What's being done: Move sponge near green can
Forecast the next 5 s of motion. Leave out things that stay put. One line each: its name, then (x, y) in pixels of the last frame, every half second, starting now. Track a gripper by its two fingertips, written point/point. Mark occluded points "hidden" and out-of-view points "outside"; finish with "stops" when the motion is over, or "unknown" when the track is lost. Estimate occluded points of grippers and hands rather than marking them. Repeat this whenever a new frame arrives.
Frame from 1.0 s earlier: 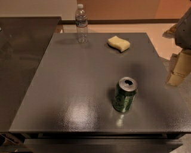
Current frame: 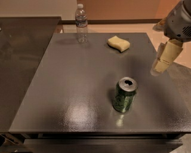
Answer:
yellow sponge: (119, 44) (119, 44) (119, 44) (119, 44) (119, 44) (119, 44) (119, 44) (118, 44) (118, 45) (121, 45) (123, 45)
robot gripper: (154, 73)/(154, 28) (143, 62)/(147, 24) (133, 57)/(140, 24) (125, 53)/(135, 26) (120, 51)/(130, 29) (117, 51)/(127, 33) (115, 52)/(125, 36) (116, 51)/(123, 40) (118, 51)/(122, 43) (122, 50)/(126, 43) (126, 51)/(129, 42)

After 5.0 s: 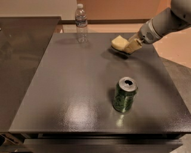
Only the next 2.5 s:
yellow sponge: (123, 45) (125, 55) (127, 65) (128, 76) (130, 82) (130, 85)
robot gripper: (126, 51)/(129, 42) (129, 62)/(131, 51) (131, 72)/(133, 60) (133, 84)/(134, 71) (135, 91)/(136, 76) (135, 94)/(137, 79)

